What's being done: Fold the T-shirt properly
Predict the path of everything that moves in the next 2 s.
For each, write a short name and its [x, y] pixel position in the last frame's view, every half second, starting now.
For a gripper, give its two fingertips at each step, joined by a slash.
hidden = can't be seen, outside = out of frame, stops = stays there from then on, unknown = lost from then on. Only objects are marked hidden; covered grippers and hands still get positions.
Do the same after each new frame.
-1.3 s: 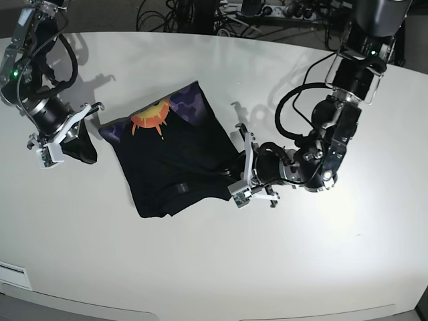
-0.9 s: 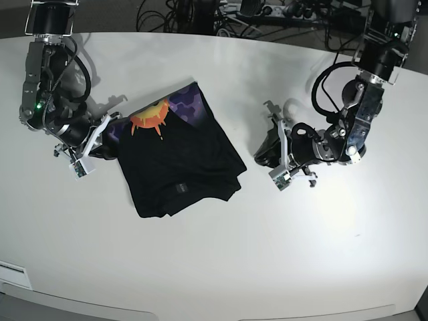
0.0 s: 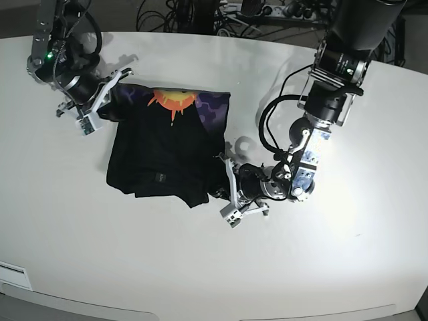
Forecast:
robot's left gripper: [208, 189]/[208, 188] [241, 167]/[241, 167] [287, 81]/[287, 80] outside [312, 10]/[311, 10]
robot's right gripper: [124, 121]/[124, 121] [92, 133]/[91, 133] [83, 60]/[82, 60] outside [124, 5]/[123, 5]

